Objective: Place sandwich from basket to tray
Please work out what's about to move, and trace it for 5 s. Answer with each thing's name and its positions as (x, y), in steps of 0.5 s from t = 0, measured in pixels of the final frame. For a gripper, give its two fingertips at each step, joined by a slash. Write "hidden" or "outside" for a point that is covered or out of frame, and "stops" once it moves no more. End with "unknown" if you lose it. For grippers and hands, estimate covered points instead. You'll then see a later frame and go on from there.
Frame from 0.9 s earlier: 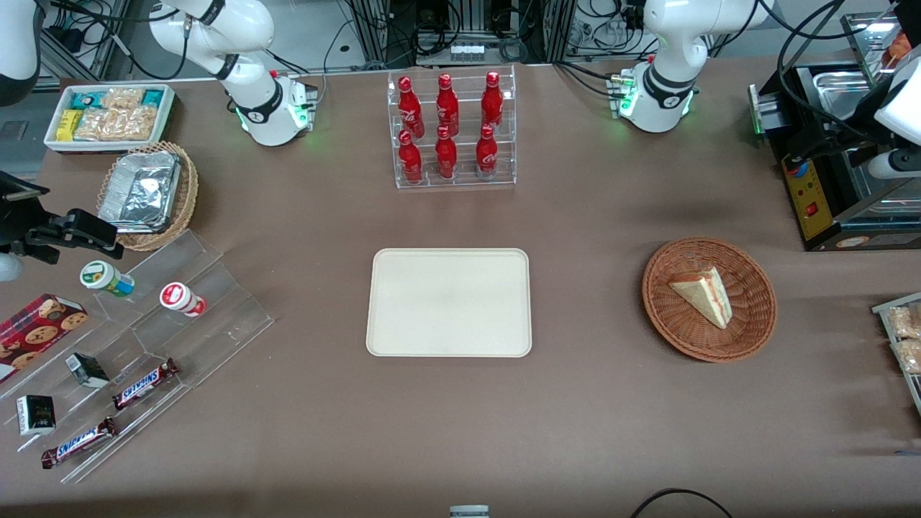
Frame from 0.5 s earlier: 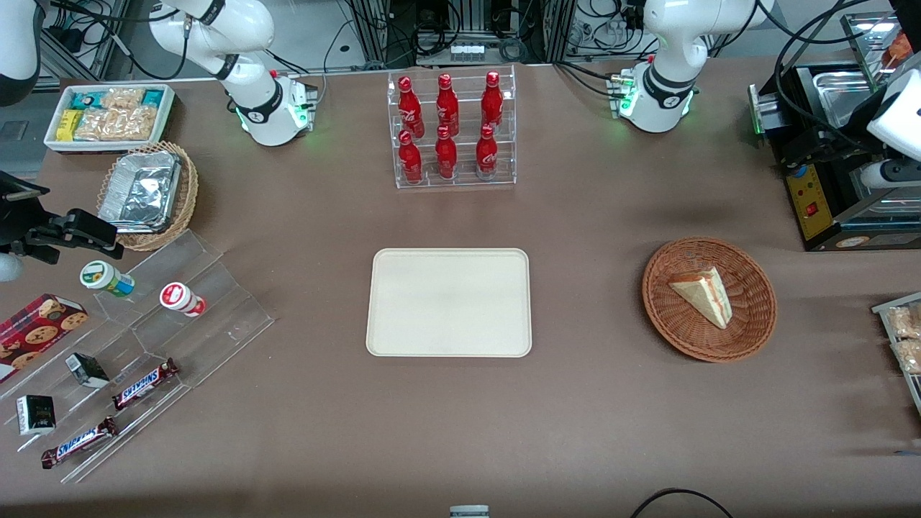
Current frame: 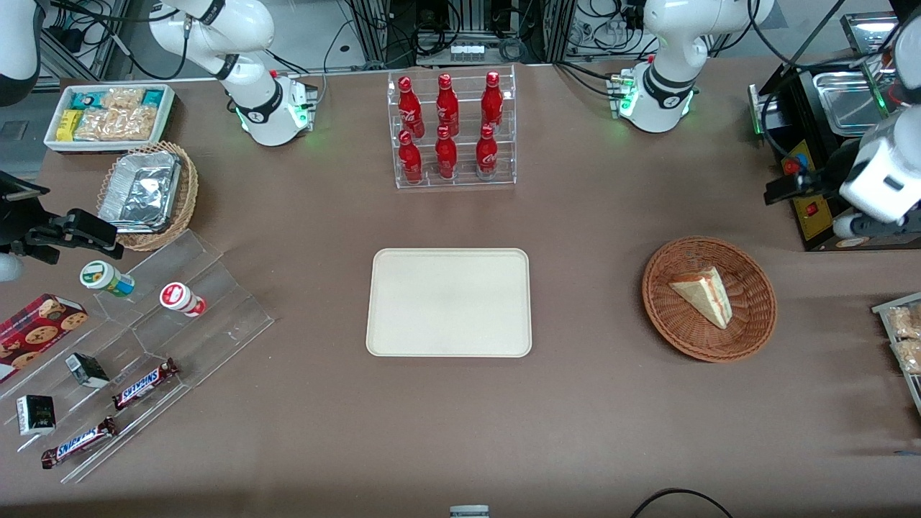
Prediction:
triangular sandwich: (704, 295) (704, 295) (704, 295) (704, 296) (704, 297) (703, 297) (702, 298) (683, 297) (649, 295) (614, 293) (570, 294)
gripper: (769, 199)/(822, 192) (748, 255)/(781, 225) (727, 279)/(746, 245) (712, 289)/(730, 257) (704, 295)/(722, 263) (699, 298)/(717, 267) (688, 290)/(697, 277) (694, 279)/(699, 273) (686, 257)/(691, 252) (615, 255)/(623, 251) (526, 262)/(534, 260)

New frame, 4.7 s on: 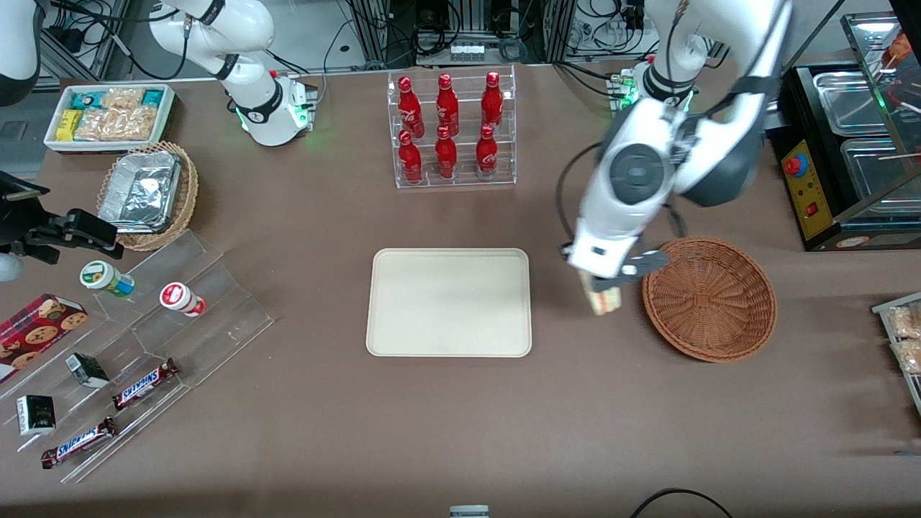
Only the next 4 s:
triangular sandwich: (602, 292) (552, 295) (502, 297) (484, 297) stops
gripper: (584, 255)/(592, 251) (509, 262)/(517, 260) (483, 265)/(489, 264) (480, 274)/(487, 273) (473, 277)/(502, 274) (511, 255)/(556, 245) (598, 189)/(652, 171) (736, 155)/(792, 140) (782, 152)/(840, 136)

